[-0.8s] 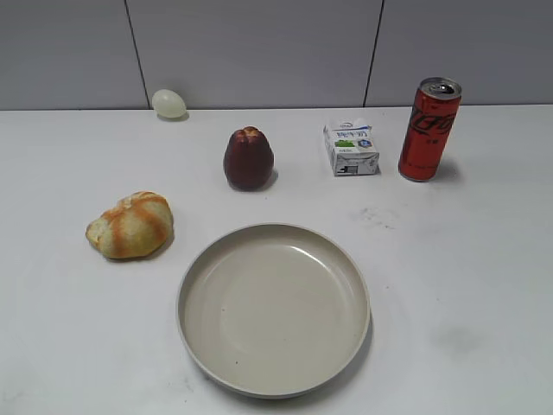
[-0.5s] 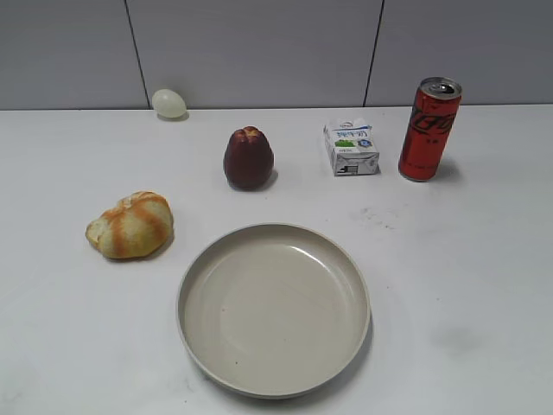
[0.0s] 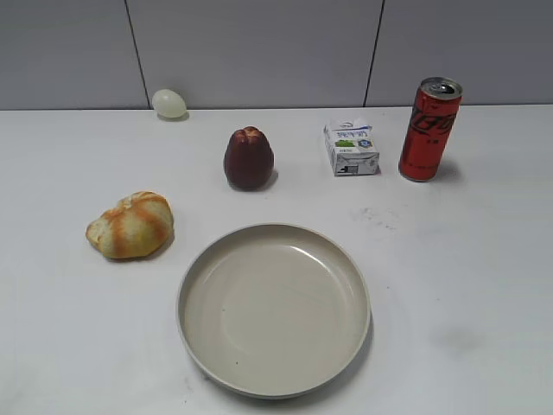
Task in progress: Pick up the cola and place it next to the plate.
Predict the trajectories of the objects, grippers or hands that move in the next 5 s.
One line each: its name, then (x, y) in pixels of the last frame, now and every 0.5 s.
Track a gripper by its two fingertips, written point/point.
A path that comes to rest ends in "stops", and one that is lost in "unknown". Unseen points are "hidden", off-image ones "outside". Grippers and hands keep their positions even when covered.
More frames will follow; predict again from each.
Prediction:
red cola can: (429, 130) (429, 130) (429, 130) (429, 130) (429, 130) (429, 130) (431, 129) (435, 113) (415, 71) (318, 117) (275, 157)
robot's right gripper: outside outside outside (499, 51)/outside (442, 57)/(492, 55) (419, 79)/(467, 76) (413, 109)/(460, 106) (423, 91)/(462, 88) (392, 20)/(435, 15) (261, 74)/(303, 61) (250, 144)/(287, 131)

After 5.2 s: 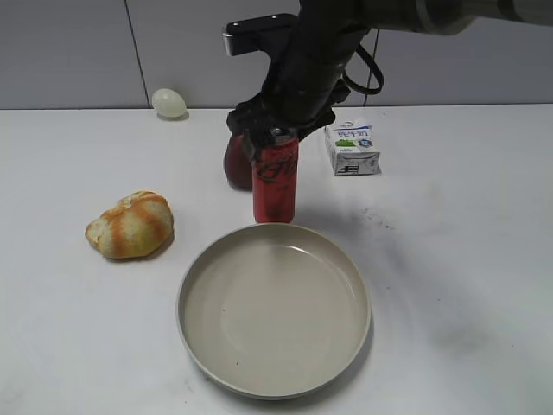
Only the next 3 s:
robot's right gripper: (251, 155)/(290, 140) (237, 113)/(284, 99) (359, 37)/(410, 30) (496, 6)/(551, 6) outside outside outside

